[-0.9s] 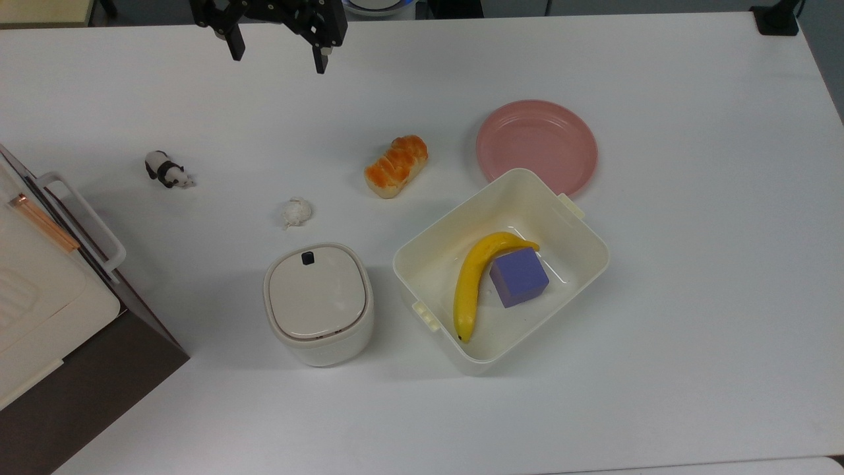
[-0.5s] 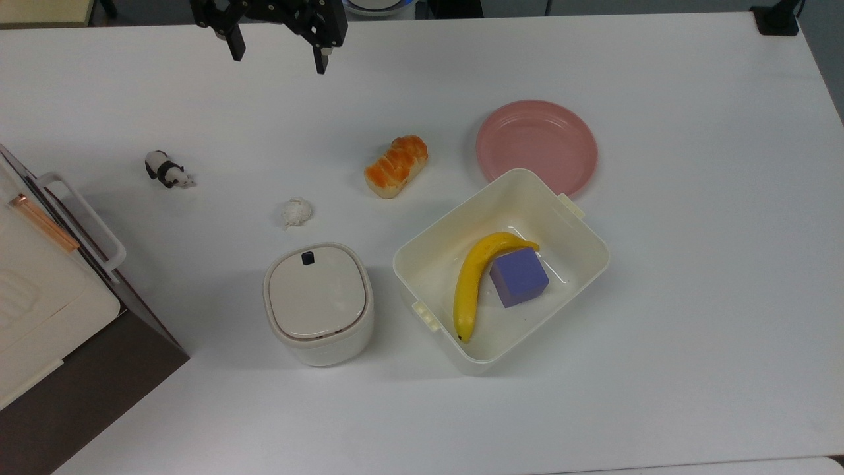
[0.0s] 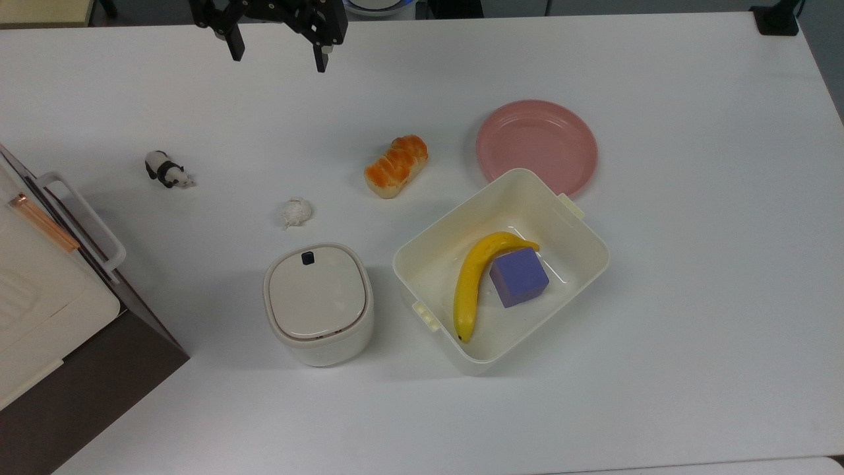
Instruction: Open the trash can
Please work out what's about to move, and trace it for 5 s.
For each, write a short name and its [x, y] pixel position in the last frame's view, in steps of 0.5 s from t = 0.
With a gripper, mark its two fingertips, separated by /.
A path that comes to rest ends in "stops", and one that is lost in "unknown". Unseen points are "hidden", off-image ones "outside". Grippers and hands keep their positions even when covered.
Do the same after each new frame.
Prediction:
gripper: [243, 56]/[319, 68] [243, 56]/[319, 68] [243, 56]/[319, 68] [243, 56]/[319, 68] [243, 56]/[319, 68] [243, 57]/[320, 68] [280, 96]/[299, 99] [285, 159]/[286, 160] [262, 215]/[263, 215] [286, 239]/[287, 240] [284, 246]/[284, 246]

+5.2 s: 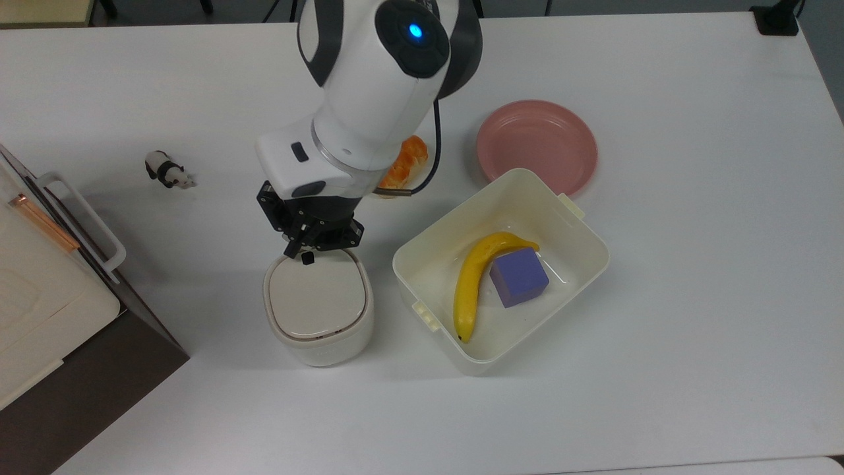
gripper: [289, 251]/[289, 252] [294, 255]/[294, 256] [293, 258]/[293, 259] [294, 259]/[294, 259] [256, 165]/[257, 166] [242, 110]/[243, 111] [250, 97]/[255, 98] [226, 87]/[266, 90] [190, 64]/[268, 73] [202, 45]/[283, 52] [225, 49]/[304, 56]

